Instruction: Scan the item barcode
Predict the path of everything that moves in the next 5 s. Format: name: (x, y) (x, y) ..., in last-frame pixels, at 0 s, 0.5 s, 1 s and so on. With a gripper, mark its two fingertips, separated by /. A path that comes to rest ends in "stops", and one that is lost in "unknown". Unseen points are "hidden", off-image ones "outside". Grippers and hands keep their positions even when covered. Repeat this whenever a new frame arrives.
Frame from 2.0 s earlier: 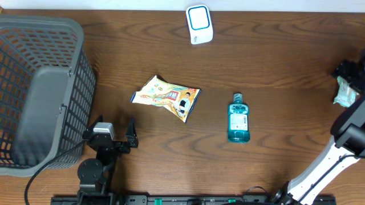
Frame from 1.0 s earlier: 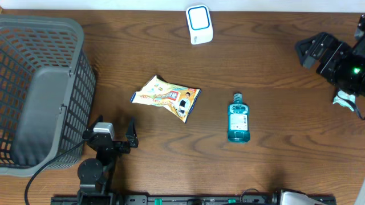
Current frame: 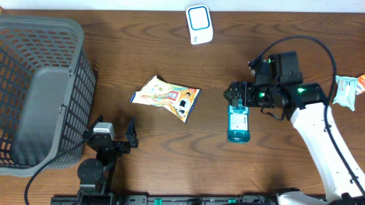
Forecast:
teal mouthwash bottle: (238, 120) (238, 120) (238, 119) (238, 119) (236, 116) (234, 109) (233, 105) (233, 106) (233, 106) (233, 106) (231, 109)
robot's right gripper: (225, 94)/(249, 95) (231, 90)/(257, 93) (228, 101)/(253, 106) (228, 103)/(248, 107) (230, 97)/(242, 100) (228, 91)/(241, 94) (238, 73)/(241, 74) (238, 71)/(253, 74) (229, 80)/(247, 84) (242, 85)/(252, 91) (246, 90)/(253, 96)

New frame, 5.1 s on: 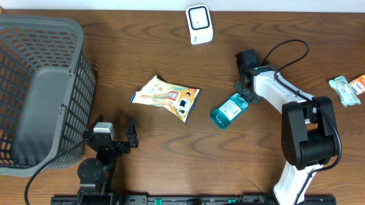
teal mouthwash bottle: (231, 109) (231, 110) (238, 92) (241, 81) (237, 84) (234, 87) stops
robot's right gripper: (247, 90)/(253, 95) (246, 90)/(250, 94) (250, 70)/(255, 73) (249, 64)/(255, 66) (240, 68)/(246, 69) (238, 70)/(244, 70) (238, 70)/(247, 71) (236, 70)/(248, 72) (233, 62)/(264, 66) (227, 96)/(251, 74) (244, 91)/(264, 66)

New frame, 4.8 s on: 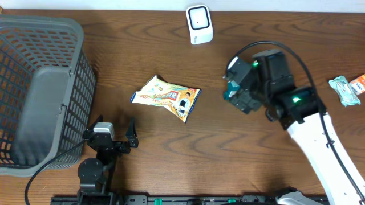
teal mouthwash bottle: (233, 86) (233, 84) (233, 81) (233, 79) (233, 79) (233, 80) (233, 80) (232, 80) (232, 80) (232, 80) (211, 87)
robot's right gripper: (236, 95)/(256, 69) (243, 92)/(257, 67) (238, 89)/(248, 64) (238, 84)/(240, 77) (233, 87)/(245, 65) (229, 84)/(244, 66) (224, 83)/(238, 63) (223, 80)/(233, 65) (227, 74)/(231, 69) (227, 71)/(232, 67) (215, 73)/(217, 71)

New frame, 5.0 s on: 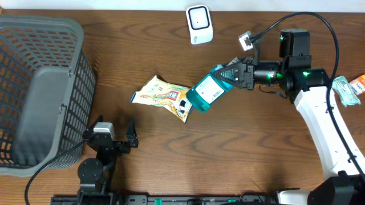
teal mouthwash bottle: (211, 87) (209, 92) (211, 92) (219, 85) (228, 71) (233, 58) hidden (202, 20) (204, 28) (205, 37) (260, 29)
robot's right gripper: (215, 73)/(217, 71) (214, 75)/(215, 75) (214, 75)/(215, 75) (226, 70)/(232, 70) (226, 59)/(234, 58) (225, 23)/(233, 20) (198, 5)/(204, 1) (194, 17)/(197, 12) (190, 19)/(193, 14) (194, 32)/(197, 27) (251, 15)/(259, 12)

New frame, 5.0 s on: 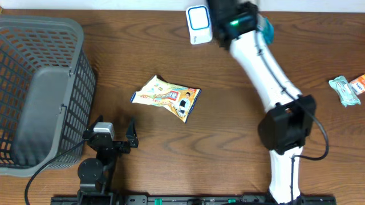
teal mouthwash bottle: (260, 29) (322, 61) (337, 63) (348, 64) stops
yellow snack bag: (167, 97) (167, 97) (167, 97) (167, 97) (167, 97) (167, 97) (167, 99) (183, 99) (207, 95) stops
robot's right gripper: (251, 15)/(259, 12) (328, 42)/(337, 44) (355, 50)/(363, 54) (354, 46)/outside outside (256, 33)/(262, 36) (174, 89)/(174, 89) (185, 108)/(185, 108) (221, 90)/(221, 90) (224, 83)/(224, 83) (213, 104)/(213, 104)

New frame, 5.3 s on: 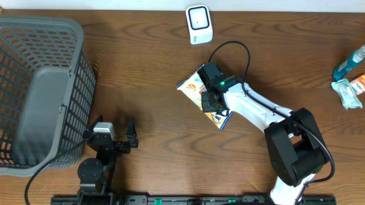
yellow snack bag: (210, 97) (212, 100) (212, 101) (213, 101) (214, 102) (215, 103) (216, 102) (224, 99) (212, 103) (201, 106) (189, 110)
robot's right gripper: (214, 106)/(214, 106) (219, 87)/(219, 87) (227, 111)/(227, 111) (210, 77)/(210, 77) (210, 88)/(210, 88) (199, 91)/(223, 86) (197, 110)/(218, 96) (219, 107)/(220, 107) (200, 107)/(200, 107) (196, 99)/(196, 99) (196, 116)/(196, 116)

